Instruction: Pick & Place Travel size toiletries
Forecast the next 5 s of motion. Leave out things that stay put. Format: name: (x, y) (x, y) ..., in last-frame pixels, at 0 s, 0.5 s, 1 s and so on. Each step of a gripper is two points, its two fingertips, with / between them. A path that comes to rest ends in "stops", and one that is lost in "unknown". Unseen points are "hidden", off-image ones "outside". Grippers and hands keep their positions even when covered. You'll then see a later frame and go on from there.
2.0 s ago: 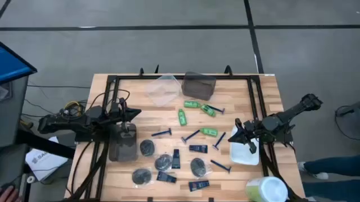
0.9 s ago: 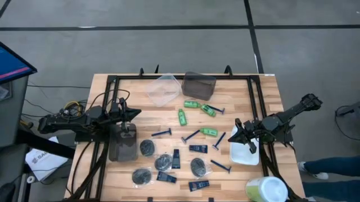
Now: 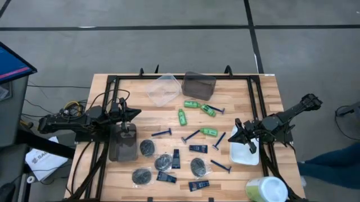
blue razor: (162, 132) (162, 132) (162, 132) (162, 132) (162, 132) (162, 132) (162, 132) (162, 132) (162, 132) (162, 130) (162, 107)
robot's left gripper: (141, 110)/(141, 110) (140, 109)/(140, 109) (127, 99)/(127, 99) (154, 108)/(154, 108) (166, 126)/(166, 130) (164, 124)/(164, 131) (164, 128)/(165, 135) (165, 130)/(166, 137) (165, 132)/(166, 134) (167, 131)/(167, 132) (166, 105)/(167, 106)

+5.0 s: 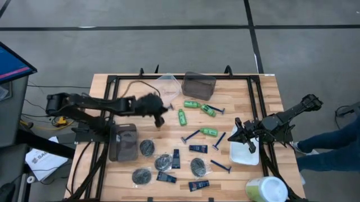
blue razor: (163, 108) (156, 86) (161, 88) (160, 90) (163, 95) stops
robot's left gripper: (167, 107)/(167, 108) (160, 84)/(161, 85) (165, 87)/(166, 88) (163, 88)/(164, 89) (162, 88)/(165, 91) (164, 81)/(168, 86) (172, 105)/(175, 113) (190, 115)/(193, 122) (192, 130)/(195, 137) (191, 131)/(193, 138) (191, 134)/(192, 137)

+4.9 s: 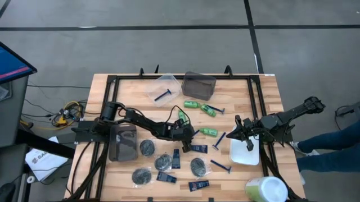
blue razor: (191, 136) (191, 136) (191, 129) (174, 97) (157, 88) (156, 89) stops
robot's left gripper: (191, 133)/(193, 138) (192, 135)/(192, 136) (193, 126)/(193, 127) (178, 92)/(179, 93) (158, 87)/(159, 88) (157, 90)/(158, 91) (158, 88)/(159, 89) (158, 86)/(161, 89) (166, 84)/(170, 89) (153, 85)/(153, 85) (144, 98)/(144, 98)
robot's right gripper: (226, 137)/(226, 137) (226, 137)/(226, 137) (226, 137)/(226, 137) (226, 137)/(226, 137) (226, 137)/(226, 137) (226, 137)/(226, 137) (226, 137)/(226, 137) (226, 137)/(226, 137) (227, 133)/(227, 133) (224, 108)/(224, 108) (218, 104)/(219, 102)

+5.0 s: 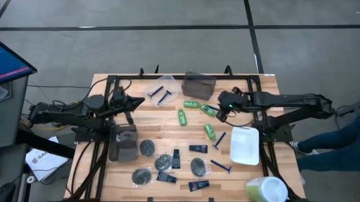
blue razor: (216, 109) (216, 109) (216, 109) (216, 109) (215, 107) (212, 101) (185, 89) (166, 85) (164, 88) (166, 90) (166, 90)
robot's right gripper: (218, 104)/(219, 102) (216, 109)/(219, 104) (216, 111)/(218, 106) (217, 113)/(218, 109) (217, 110)/(218, 109) (215, 103)/(215, 103) (187, 91)/(188, 91) (164, 86)/(165, 85) (165, 86)/(167, 84) (170, 88)/(173, 83) (194, 109)/(194, 103)

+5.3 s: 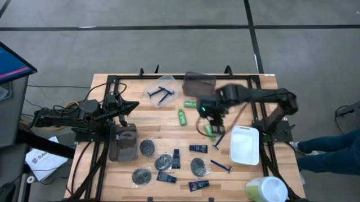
robot's right gripper: (212, 124)/(212, 118) (221, 139)/(218, 131) (219, 147)/(216, 139) (214, 149)/(214, 141) (212, 149)/(213, 141) (212, 150)/(213, 142) (214, 148)/(215, 143) (214, 147)/(214, 145) (204, 143)/(204, 143) (178, 107)/(178, 107) (157, 84)/(157, 84)

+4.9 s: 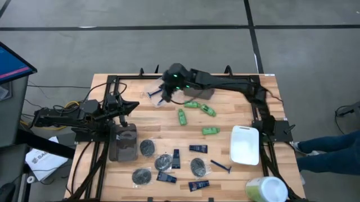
blue razor: (221, 166) (221, 166) (221, 166) (221, 166) (221, 166) (221, 166) (221, 166) (222, 165) (223, 164) (217, 161) (201, 144)
robot's right gripper: (160, 86)/(160, 86) (156, 86)/(157, 85) (165, 91)/(168, 85) (189, 131)/(189, 124) (210, 150)/(213, 143) (213, 163)/(216, 157) (214, 165)/(217, 159) (215, 164)/(218, 159) (215, 159)/(216, 157) (209, 154)/(209, 154) (194, 139)/(195, 139)

